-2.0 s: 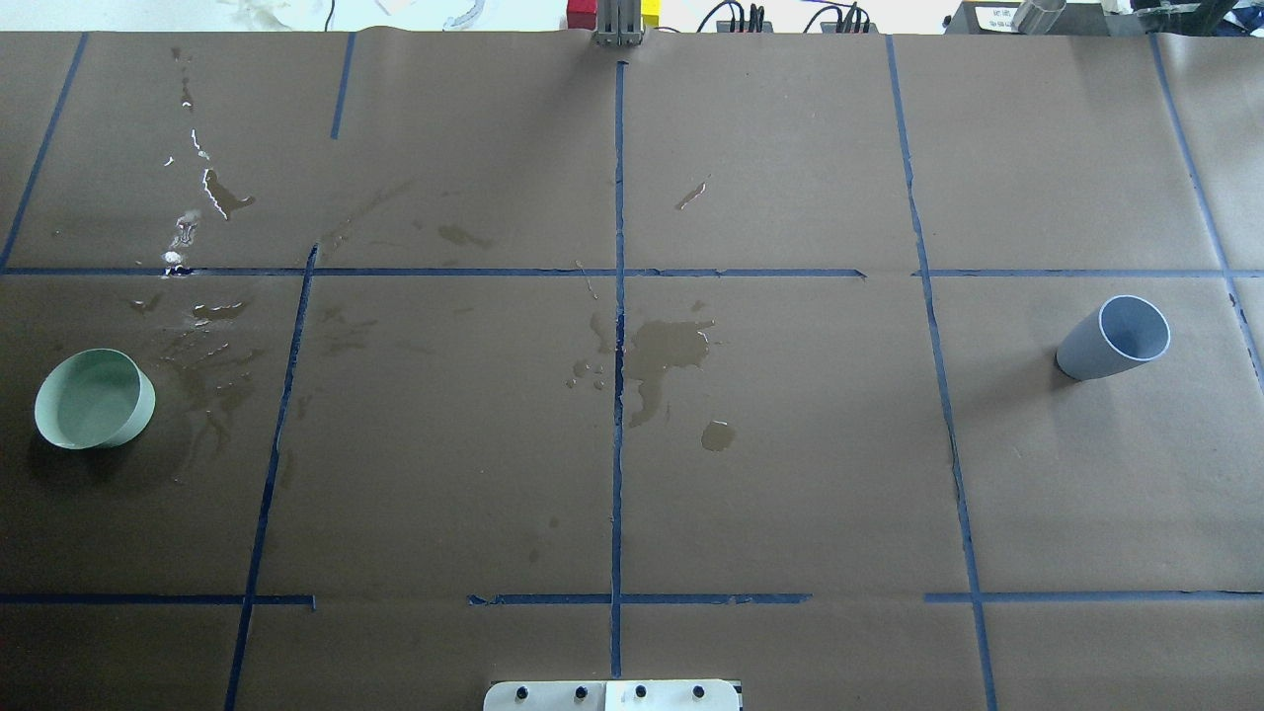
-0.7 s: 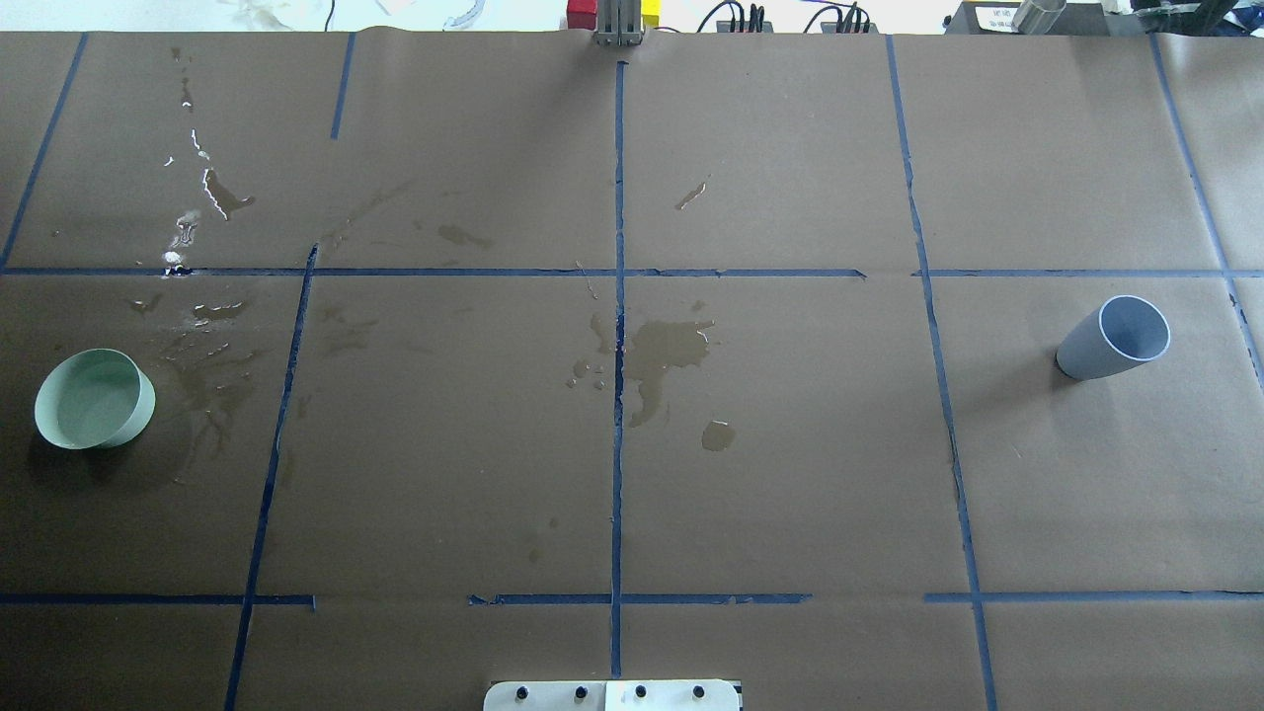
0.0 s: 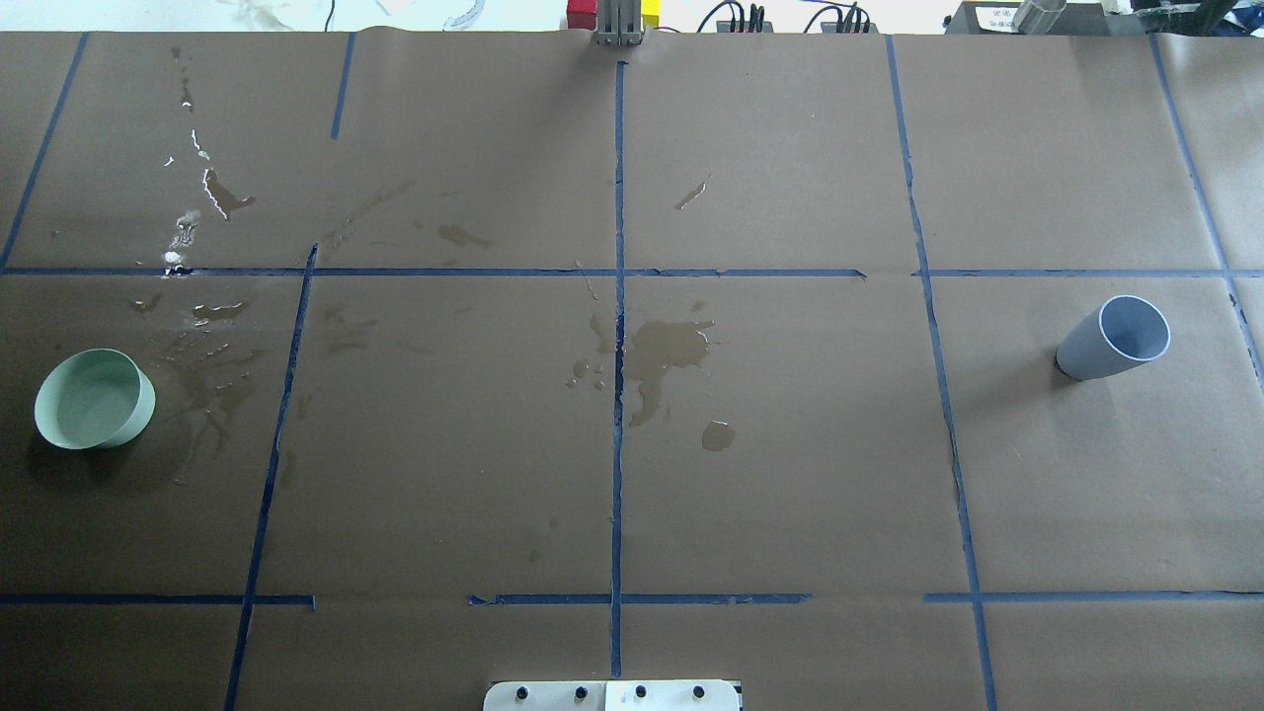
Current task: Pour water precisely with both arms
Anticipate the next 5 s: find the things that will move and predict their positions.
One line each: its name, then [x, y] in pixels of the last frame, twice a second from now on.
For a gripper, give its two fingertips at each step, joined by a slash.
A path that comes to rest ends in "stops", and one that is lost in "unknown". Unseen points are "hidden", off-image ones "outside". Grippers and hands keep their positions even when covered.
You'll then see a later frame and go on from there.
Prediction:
light green bowl: [95, 399] [95, 399] [95, 399] [95, 399] [98, 399] [108, 398] [142, 393] [248, 377] [363, 365] [484, 356] [589, 351]
robot's left gripper: outside outside outside/[41, 372] [1, 391]/[61, 391] [26, 411]/[71, 413] [52, 414]/[54, 415] [93, 394]/[96, 394] [202, 370]/[204, 370] [337, 378]/[339, 378] [469, 378]/[471, 378] [542, 362]/[544, 362]

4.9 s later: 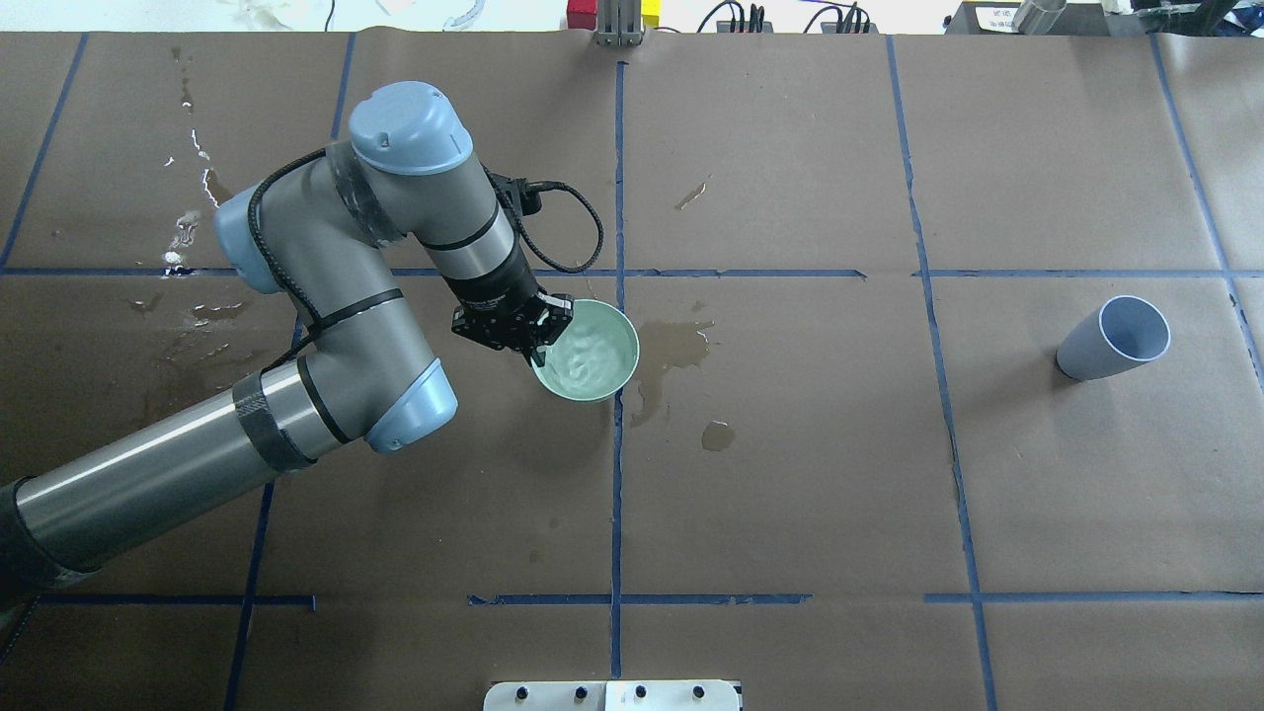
light green bowl: [585, 350] [608, 356] [626, 357] stops
robot's left gripper: [534, 362]/[536, 362] [563, 369]/[565, 368] [579, 368]/[581, 368] [579, 375]/[585, 374] [564, 374]/[594, 372] [508, 351]/[568, 347] [446, 333]/[519, 326] [418, 327]/[492, 318] stops
robot's right gripper: outside outside outside outside outside outside [1243, 391]/outside [1159, 398]/[1227, 380] [1118, 384]/[1192, 379] [1099, 393]/[1178, 384] [1090, 383]/[1169, 379]

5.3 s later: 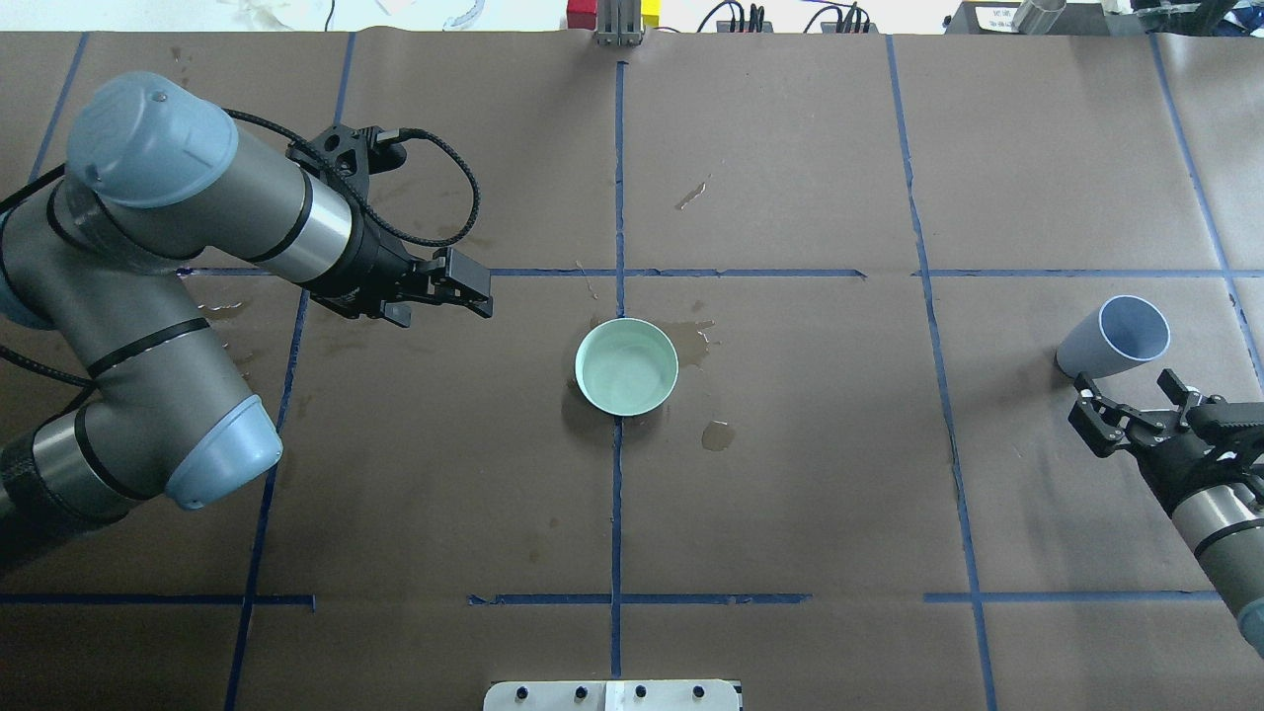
tall blue cup: [1112, 338] [1112, 338] [1112, 338] [1112, 338] [1112, 338] [1111, 336] [1111, 334] [1110, 332] [1105, 324] [1077, 307] [997, 293]
robot's right gripper: [1081, 377]/[1159, 375] [1073, 377]/[1148, 376] [1079, 378]/[1153, 376] [1076, 369]/[1150, 368] [1071, 362]/[1145, 362] [1060, 352]/[1133, 352] [1070, 339]/[1145, 339] [1063, 325]/[1137, 325] [1065, 314]/[1130, 312] [1037, 297]/[1104, 289] [955, 288]/[1021, 273]

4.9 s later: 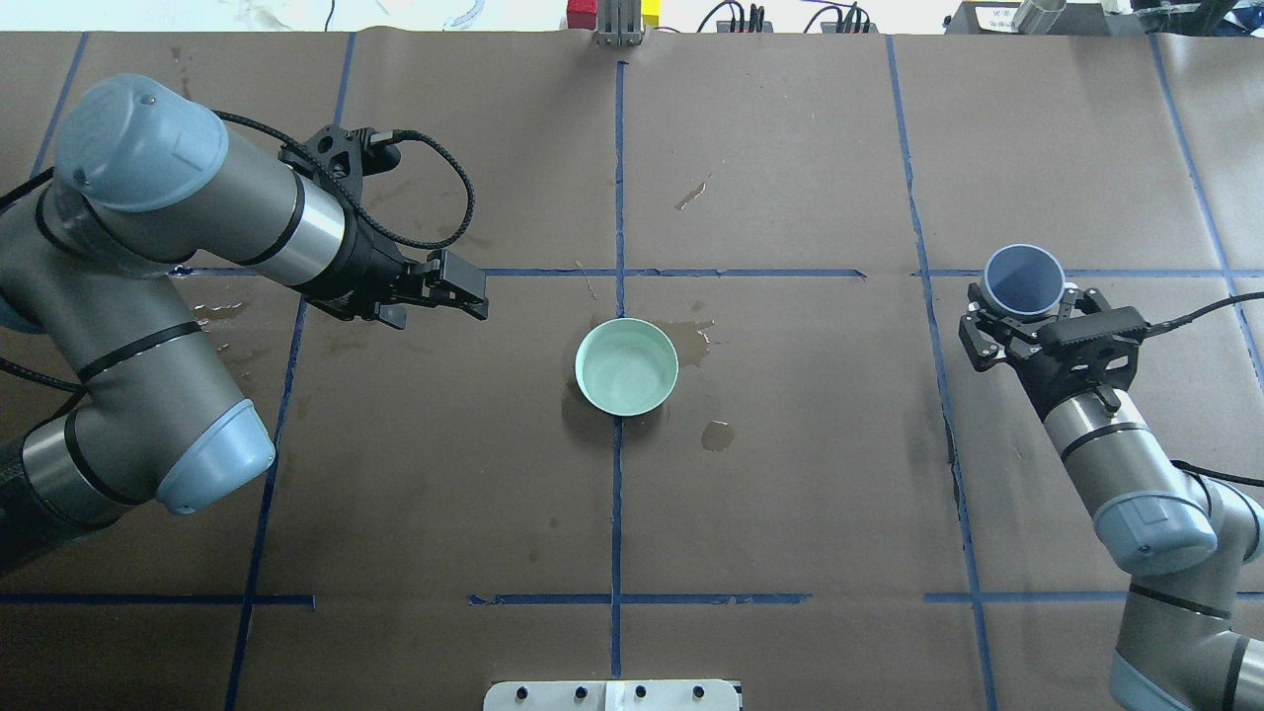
tall blue cup: [1013, 292] [922, 299] [832, 305] [741, 312] [733, 312] [727, 310] [725, 312] [727, 316] [723, 321] [715, 327] [709, 327]
robot's right gripper: [972, 287]/[1038, 274] [851, 297]/[914, 277] [741, 309]/[806, 287] [710, 314]/[773, 289] [704, 317]/[760, 285] [696, 315]/[746, 278] [695, 318]/[736, 277] [700, 324]/[731, 280] [697, 333]/[724, 286] [692, 338]/[708, 291] [689, 341]/[696, 293]

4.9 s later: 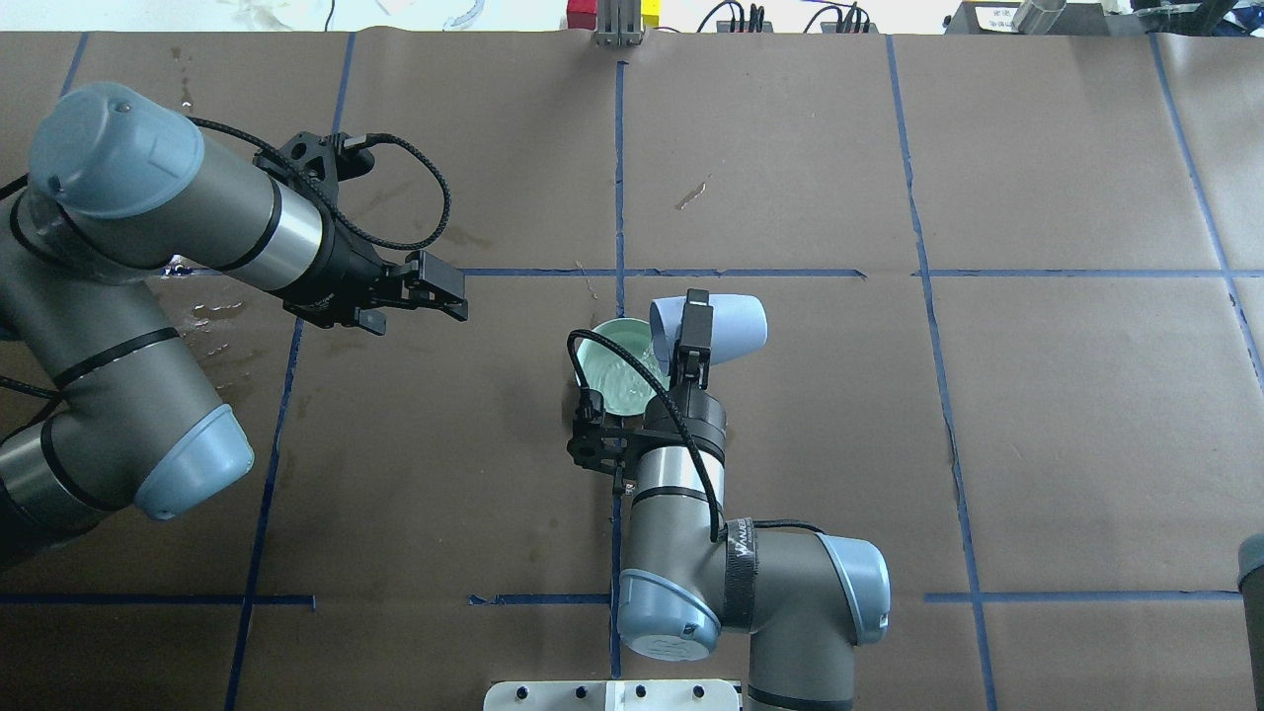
tall blue cup: [709, 328] [711, 326] [711, 322] [711, 318] [724, 319] [783, 323] [875, 329] [978, 338] [1081, 349] [1126, 349] [1127, 339]
robot's right gripper: [689, 341]/[697, 293] [697, 340]/[696, 292] [705, 338]/[691, 290] [706, 332]/[690, 283] [697, 330]/[709, 278] [745, 338]/[794, 293] [842, 338]/[914, 308] [939, 336]/[1016, 318] [1042, 349]/[1112, 338] [1112, 334]/[1178, 327] [1088, 323]/[1151, 318]

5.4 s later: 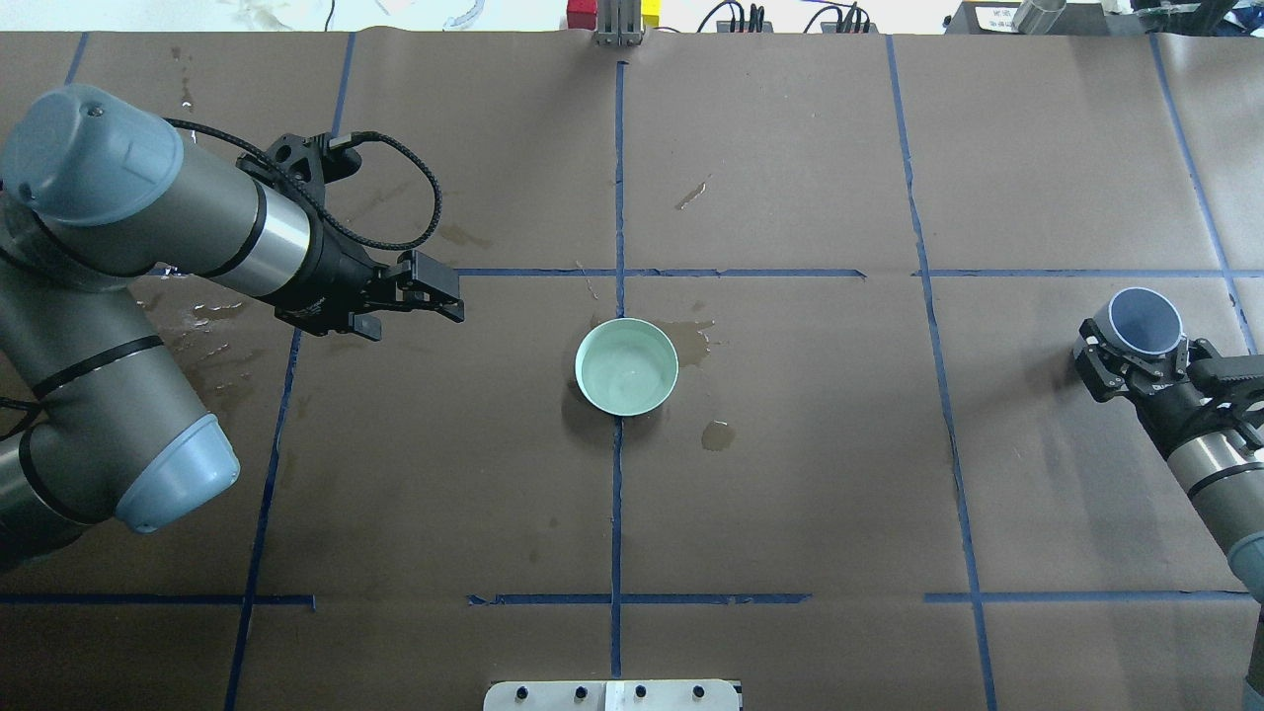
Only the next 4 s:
robot's left gripper: [384, 331]/[459, 314] [385, 331]/[460, 313] [385, 331]/[460, 314] [382, 335]/[457, 318] [382, 337]/[457, 320] [382, 339]/[457, 322] [394, 354]/[469, 337] [432, 387]/[507, 371] [483, 396]/[558, 380]
robot's right gripper: [1085, 323]/[1146, 319] [1096, 325]/[1156, 322] [1101, 332]/[1170, 327] [1107, 332]/[1173, 327] [1127, 317]/[1193, 310] [1144, 293]/[1209, 286] [1193, 256]/[1259, 248] outside outside

